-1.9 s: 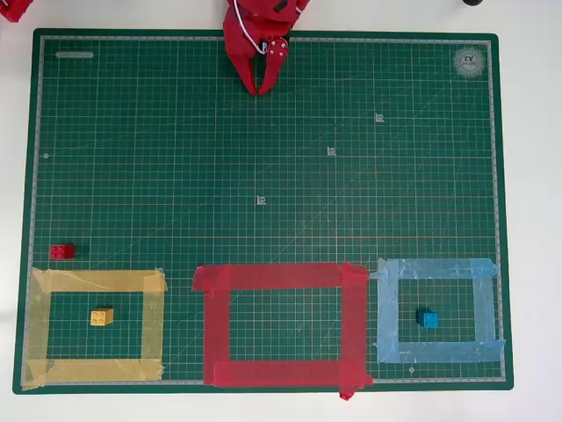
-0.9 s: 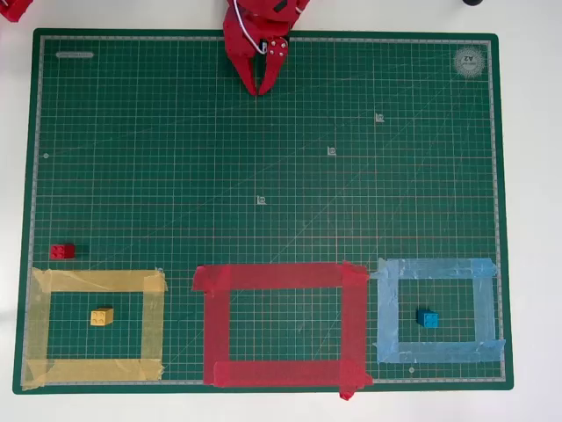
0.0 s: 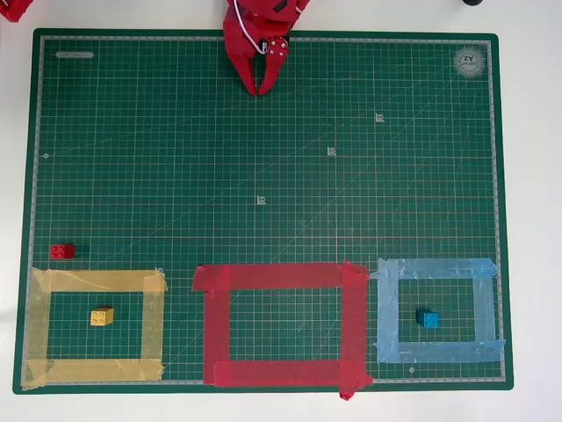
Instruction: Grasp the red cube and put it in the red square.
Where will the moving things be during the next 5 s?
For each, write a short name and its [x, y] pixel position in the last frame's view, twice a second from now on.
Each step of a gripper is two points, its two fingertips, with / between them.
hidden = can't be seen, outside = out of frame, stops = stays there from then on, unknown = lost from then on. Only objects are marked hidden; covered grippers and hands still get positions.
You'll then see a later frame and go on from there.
gripper: [257, 96]/[258, 96] [257, 96]/[258, 96] [251, 112]/[252, 112] [172, 164]/[173, 165] [134, 241]/[134, 241] [120, 229]/[120, 229] [59, 230]/[59, 230] [36, 236]/[38, 238] [37, 240]/[53, 256] [46, 245]/[64, 264] [54, 247]/[72, 265]

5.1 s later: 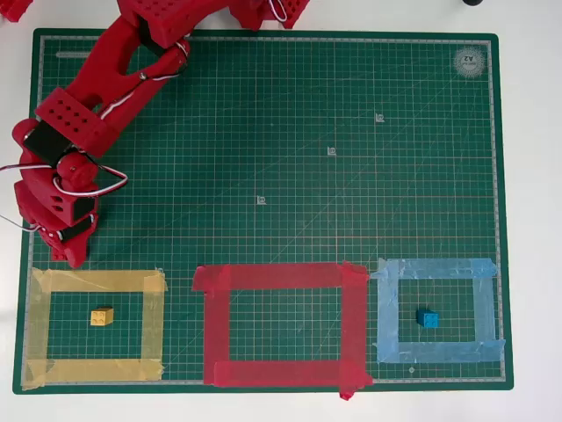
red cube: [62, 253] [62, 253] [62, 253] [62, 253] [61, 253] [48, 255] [48, 255] [59, 267] [132, 284] [250, 270] [273, 284]
gripper: [54, 247]/[72, 265] [50, 249]/[68, 267] [48, 250]/[67, 268] [49, 250]/[68, 268] [47, 247]/[65, 265] [47, 247]/[54, 254] [47, 247]/[54, 254] [60, 253]/[68, 260] [107, 281]/[117, 287] [257, 258]/[268, 260] [272, 287]/[284, 288]

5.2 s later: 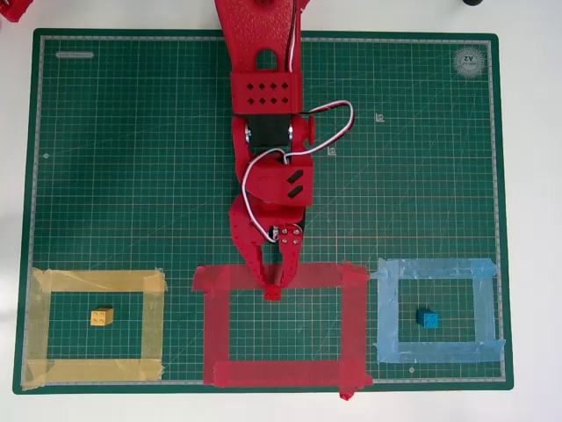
red cube: [272, 293] [264, 293] [259, 296] [255, 299] stops
gripper: [268, 286]/[279, 287] [259, 268]/[269, 269] [244, 300]/[254, 302] [229, 306]/[239, 309] [247, 295]/[257, 297] [247, 300]/[257, 302] [247, 300]/[258, 302] [247, 301]/[260, 303] [250, 290]/[266, 292] [254, 274]/[255, 274] [255, 286]/[256, 286]

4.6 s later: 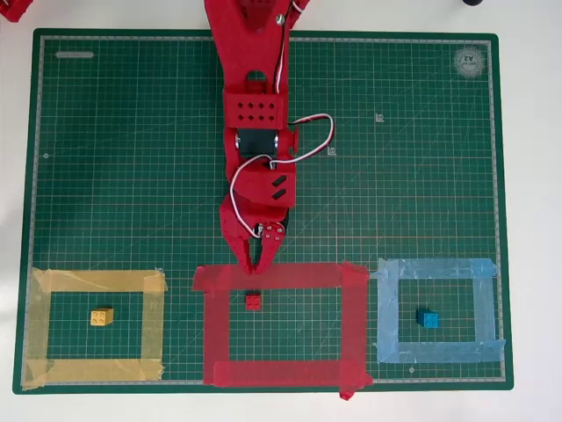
red cube: [253, 302] [253, 303] [253, 306] [253, 308] [253, 308] [253, 310] [254, 312] [254, 315] stops
gripper: [255, 275]/[256, 275] [255, 288]/[256, 288] [246, 321]/[247, 321] [239, 318]/[240, 319] [242, 288]/[243, 288] [249, 287]/[250, 288] [248, 300]/[249, 300] [248, 310]/[249, 310] [257, 310]/[257, 310] [270, 300]/[270, 300] [285, 227]/[285, 227]

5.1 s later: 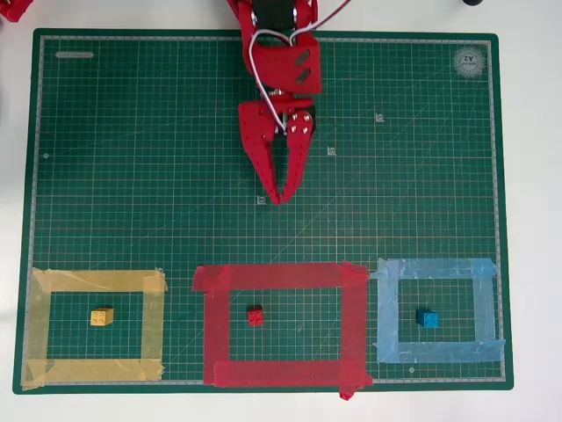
gripper: [282, 203]/[282, 203] [265, 148]/[265, 148] [261, 104]/[261, 104] [261, 97]/[261, 97] stops

